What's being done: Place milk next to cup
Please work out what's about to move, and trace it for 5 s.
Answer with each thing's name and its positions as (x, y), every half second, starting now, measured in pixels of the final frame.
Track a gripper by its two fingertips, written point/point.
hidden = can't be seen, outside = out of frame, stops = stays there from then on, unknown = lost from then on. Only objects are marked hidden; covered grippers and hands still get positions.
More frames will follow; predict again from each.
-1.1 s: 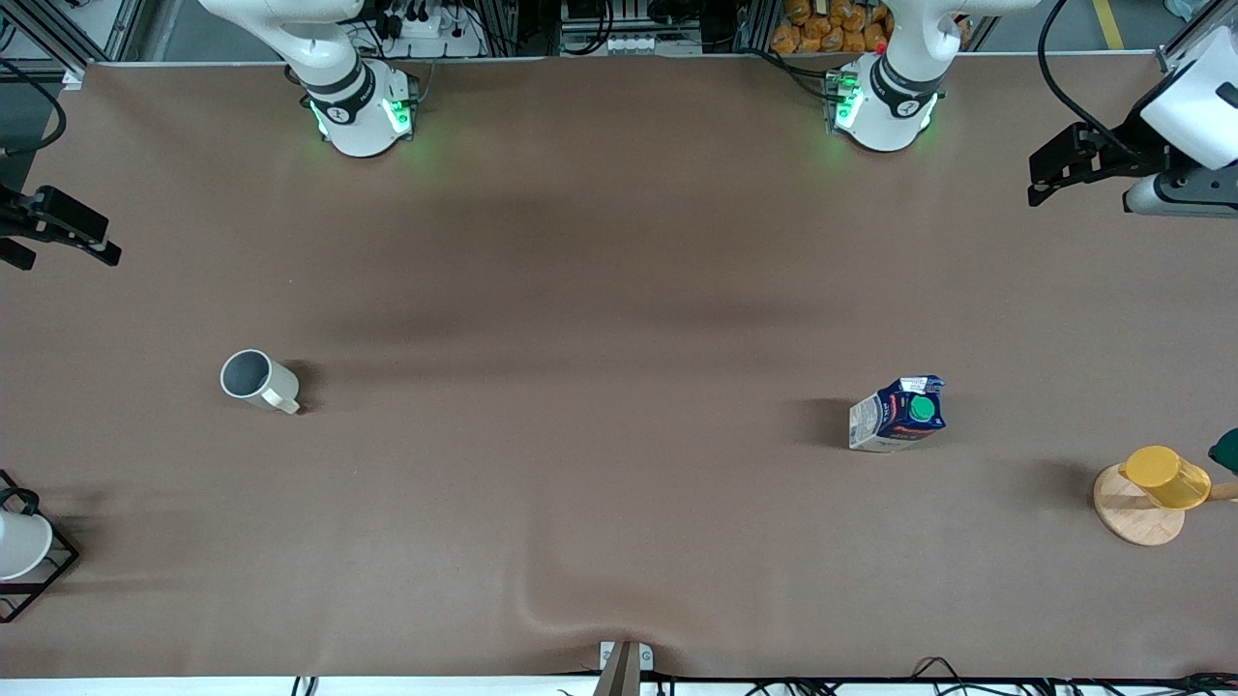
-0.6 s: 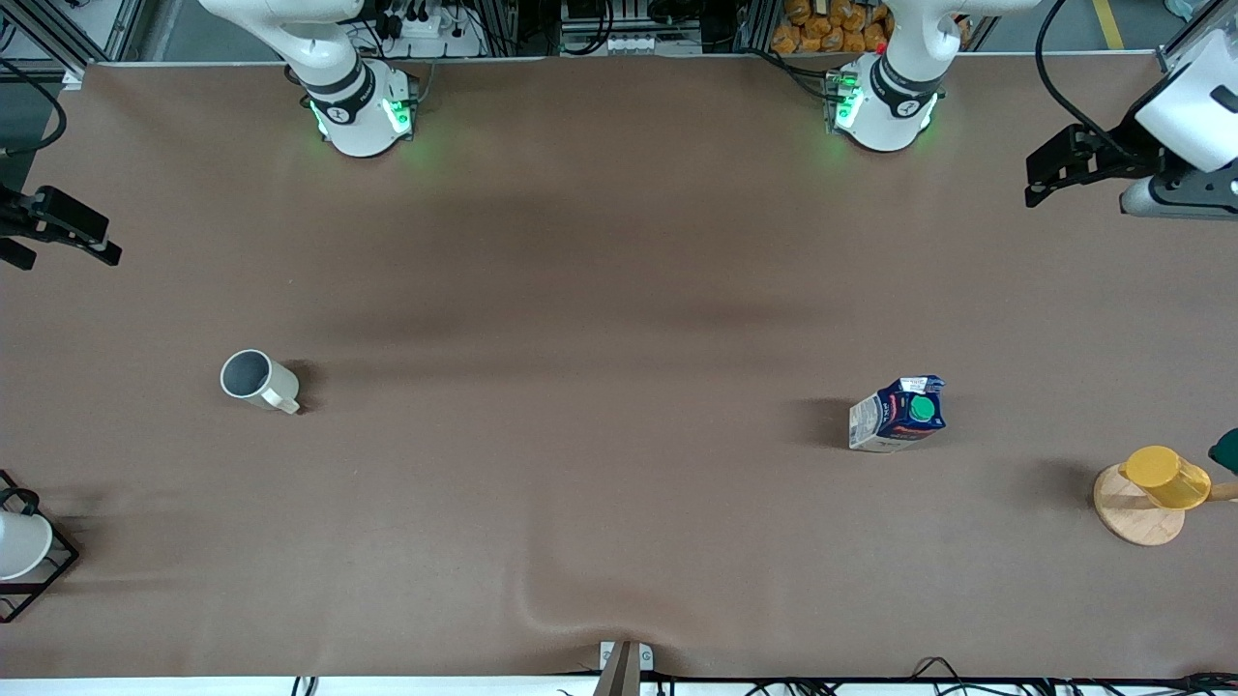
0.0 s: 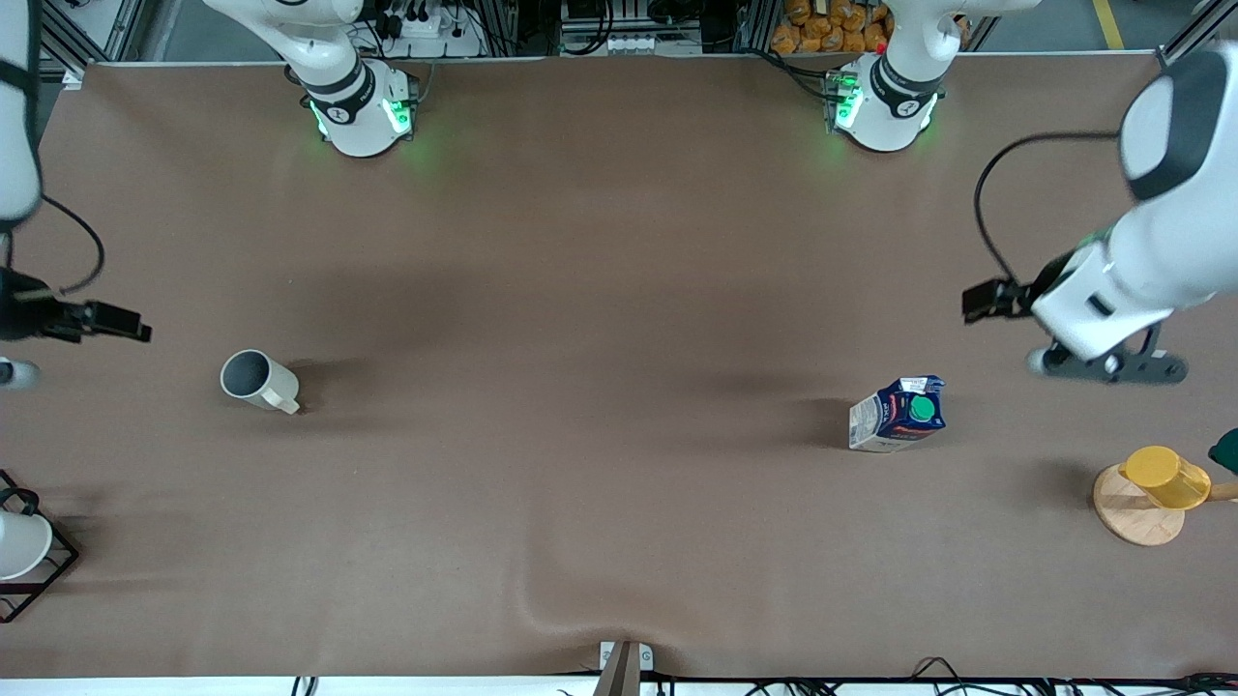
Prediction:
grey mug: (259, 381) (259, 381) (259, 381) (259, 381) (278, 373) (385, 370) (529, 369) (587, 375) (609, 375) stops
blue and white milk carton: (898, 414) (898, 414) (898, 414) (898, 414) (899, 421) (887, 420) (870, 416) (869, 416) (859, 407) (812, 365) hidden
robot's left gripper: (969, 318)/(1043, 324) (912, 394)/(975, 399) (900, 402)/(962, 408) (883, 401)/(938, 407) (895, 408)/(919, 411) (896, 406)/(917, 408) (876, 401)/(896, 401) (877, 400)/(897, 401) (875, 398)/(895, 398) (808, 344)/(828, 344) (689, 267)/(709, 265)
robot's right gripper: (81, 335)/(146, 334) (139, 365)/(196, 360) (179, 375)/(230, 369) (209, 383)/(237, 379) (232, 369)/(234, 369) (350, 347)/(352, 348) (505, 346)/(507, 347) (589, 355)/(590, 357) (572, 353)/(592, 372) (366, 342)/(415, 379) (161, 372)/(217, 385)

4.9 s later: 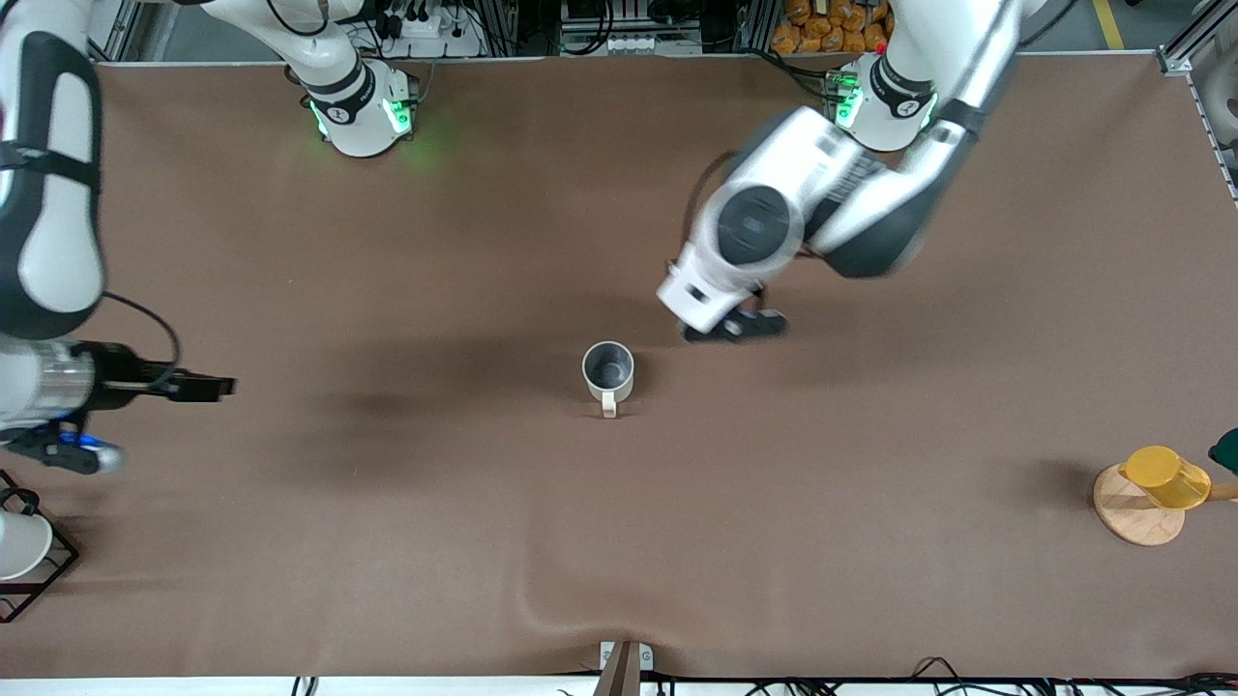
robot's left gripper: (701, 276)/(721, 274) (620, 240)/(639, 238) (603, 268)/(621, 265) (602, 286)/(620, 283) (598, 295)/(616, 291) (597, 299)/(618, 295) (579, 303)/(634, 293) (585, 284)/(646, 274) (759, 354)/(828, 338) (918, 297)/(998, 293) (1024, 207)/(1110, 206)
robot's right gripper: (174, 370)/(230, 385) (128, 350)/(188, 357) (57, 273)/(128, 277) (43, 271)/(118, 274) (26, 273)/(104, 275) stops

